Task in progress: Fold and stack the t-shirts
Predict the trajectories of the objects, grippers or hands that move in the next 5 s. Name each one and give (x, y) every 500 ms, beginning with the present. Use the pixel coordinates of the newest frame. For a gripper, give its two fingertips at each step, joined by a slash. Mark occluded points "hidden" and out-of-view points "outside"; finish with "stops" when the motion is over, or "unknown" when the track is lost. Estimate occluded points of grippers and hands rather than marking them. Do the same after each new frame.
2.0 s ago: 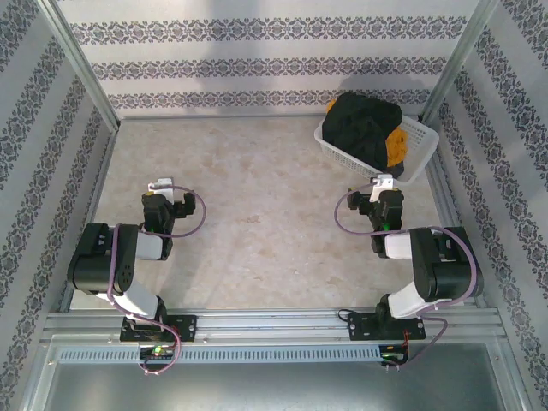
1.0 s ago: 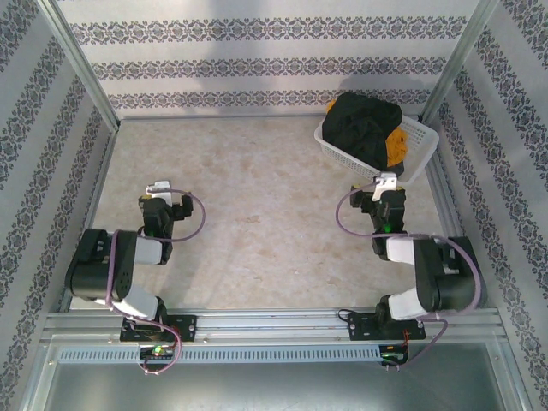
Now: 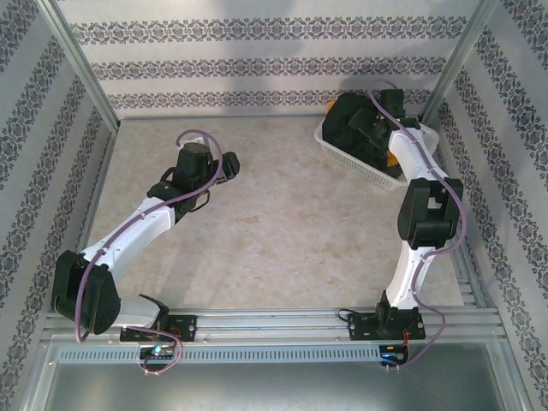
black t-shirt: (360, 128) (359, 126) (343, 138) (307, 171) (270, 204) (255, 218) (254, 217) (247, 215) stops
robot's left gripper: (208, 168)/(232, 160) (209, 167)/(230, 160) (209, 166)/(225, 160) (188, 167)/(205, 161) (167, 190)/(186, 181) (184, 211)/(203, 198) (206, 195)/(217, 192) (156, 204)/(161, 201) (217, 204)/(231, 194) (237, 199)/(247, 187) (244, 181)/(244, 180)
robot's right gripper: (358, 123)/(378, 140) (366, 127)/(369, 131) (392, 23)/(393, 25) (276, 12)/(278, 12) (217, 151)/(236, 150) (299, 237)/(318, 237) (308, 253)/(325, 254) (327, 237)/(328, 237) (323, 227)/(337, 229) (321, 229)/(335, 232) (328, 224)/(339, 228)

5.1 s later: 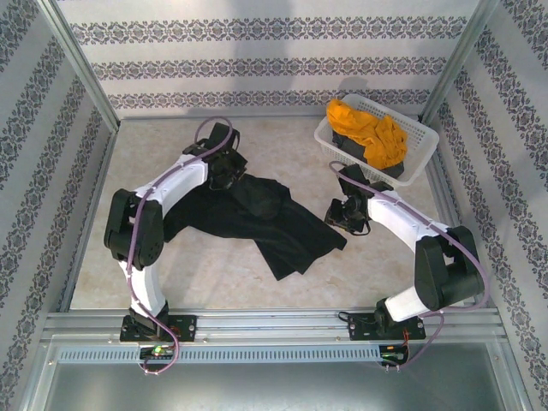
black t-shirt: (244, 213) (239, 210) (235, 212) (232, 215) (230, 218) (226, 216) (223, 213) (227, 200) (232, 188) (236, 177) (236, 179)
white plastic basket: (377, 140) (377, 140) (381, 139) (389, 136) (396, 134) stops
orange t-shirt: (371, 132) (371, 132) (375, 130) (382, 127) (390, 124) stops
dark grey t-shirt: (366, 152) (366, 152) (370, 151) (377, 148) (384, 145) stops
robot's left gripper: (241, 174)/(241, 173) (220, 149)/(220, 148) (171, 147)/(172, 147) (175, 168)/(175, 167) (172, 167)/(172, 166) (170, 157)/(170, 157) (171, 148)/(171, 147) (161, 121)/(161, 120) (114, 65)/(114, 64) (153, 187)/(159, 173) (173, 245)/(183, 233)
robot's right gripper: (330, 222)/(339, 226) (325, 214)/(335, 221) (319, 213)/(329, 225) (313, 158)/(319, 164) (341, 139)/(344, 145) (303, 179)/(312, 194) (297, 205)/(302, 222) (299, 137)/(300, 137) (338, 92)/(338, 93) (331, 197)/(339, 205) (330, 198)/(340, 205)

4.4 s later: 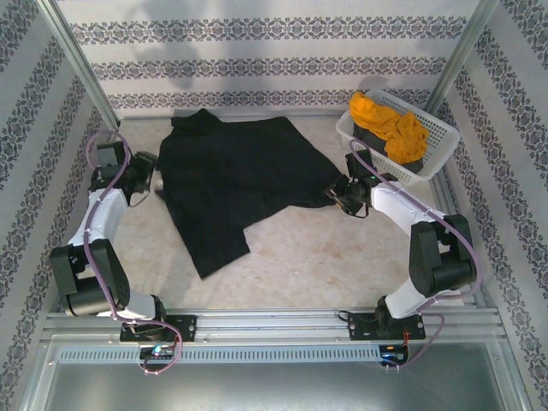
black t-shirt: (235, 177) (236, 179) (236, 181) (232, 183) (229, 185) (227, 186) (227, 186) (227, 186) (230, 183) (239, 201) (240, 203)
robot's left gripper: (150, 173)/(154, 159) (170, 234)/(180, 221) (172, 250)/(183, 237) (154, 227)/(155, 226) (144, 224)/(145, 223) (146, 224)/(146, 223) (147, 223)/(147, 223) (147, 223)/(147, 223) (151, 221)/(151, 221) (150, 227)/(150, 227) (150, 228)/(150, 228)
robot's right gripper: (330, 193)/(338, 202) (333, 197)/(342, 204) (331, 198)/(341, 205) (348, 198)/(356, 207) (341, 213)/(346, 222) (329, 201)/(331, 211) (326, 208)/(330, 220) (329, 213)/(329, 214) (344, 172)/(345, 173) (364, 232)/(370, 243) (349, 251)/(353, 264)

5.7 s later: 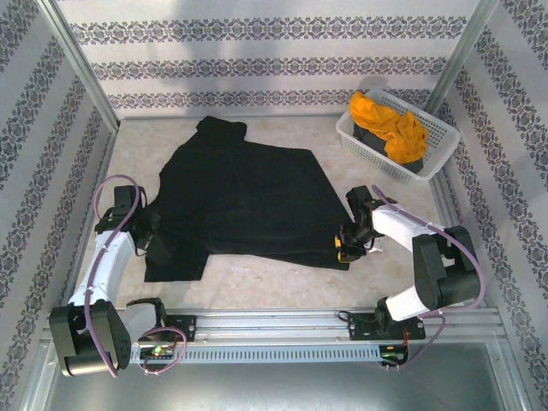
black t-shirt: (240, 203) (240, 201) (240, 199) (241, 197) (241, 187) (248, 205) (251, 207) (249, 205) (261, 158) (243, 185) (250, 190)
robot's left gripper: (150, 229)/(151, 228) (151, 228)/(151, 227) (151, 228)/(151, 227) (154, 229)/(154, 228) (156, 229)/(156, 228) (160, 243)/(161, 243) (161, 243)/(161, 243) (159, 229)/(159, 229) (113, 160)/(113, 159) (109, 124)/(109, 123) (128, 116)/(128, 116)
robot's right gripper: (338, 248)/(340, 257) (339, 251)/(341, 260) (343, 247)/(343, 249) (350, 224)/(351, 225) (352, 200)/(353, 201) (357, 253)/(360, 258) (362, 277)/(362, 278) (361, 244)/(361, 245) (388, 125)/(388, 126) (390, 96)/(391, 97) (343, 69)/(343, 70)

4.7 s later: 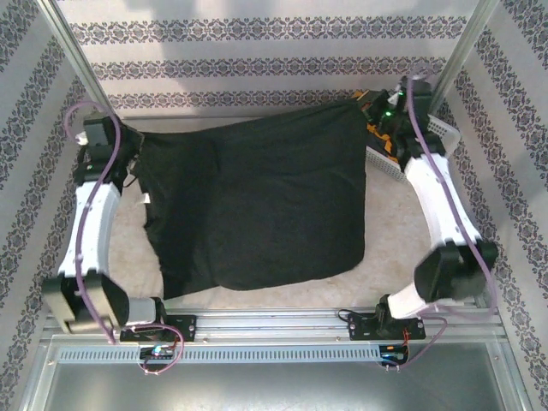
black t-shirt: (257, 203) (246, 181) (235, 160) (243, 176) (254, 199) (253, 200) (245, 200) stops
robot's left gripper: (134, 136)/(134, 136) (100, 74)/(101, 73) (122, 158)/(122, 157) (144, 232)/(150, 216) (161, 259)/(168, 244) (165, 256)/(165, 255) (158, 248)/(158, 248) (139, 246)/(149, 231) (162, 281)/(173, 267) (167, 295)/(174, 285) (175, 281)/(175, 281)
robot's right gripper: (364, 98)/(364, 98) (358, 40)/(358, 40) (362, 128)/(362, 128) (345, 199)/(353, 209) (362, 218)/(371, 228) (366, 232)/(370, 238) (350, 240)/(350, 241) (363, 237)/(370, 245) (343, 228)/(355, 236) (341, 238)/(352, 246) (355, 242)/(363, 251)

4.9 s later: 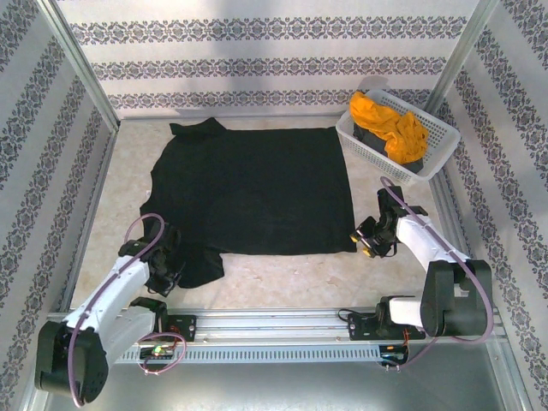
black t-shirt: (243, 198) (243, 198) (243, 198) (246, 200) (250, 191) (252, 180) stops
robot's left gripper: (175, 282)/(176, 281) (172, 280)/(172, 280) (170, 279)/(170, 278) (173, 281)/(173, 281) (181, 217)/(181, 217) (176, 177)/(176, 177) (170, 171)/(170, 171) (167, 174)/(167, 174) (168, 175)/(169, 173) (146, 210)/(157, 194) (155, 230)/(161, 218)
robot's right gripper: (355, 240)/(363, 249) (352, 249)/(358, 257) (352, 248)/(353, 249) (362, 250)/(363, 251) (359, 227)/(360, 228) (354, 201)/(354, 201) (353, 188)/(353, 188) (350, 181)/(351, 182) (351, 178)/(351, 178) (353, 190)/(361, 201) (352, 208)/(359, 218)

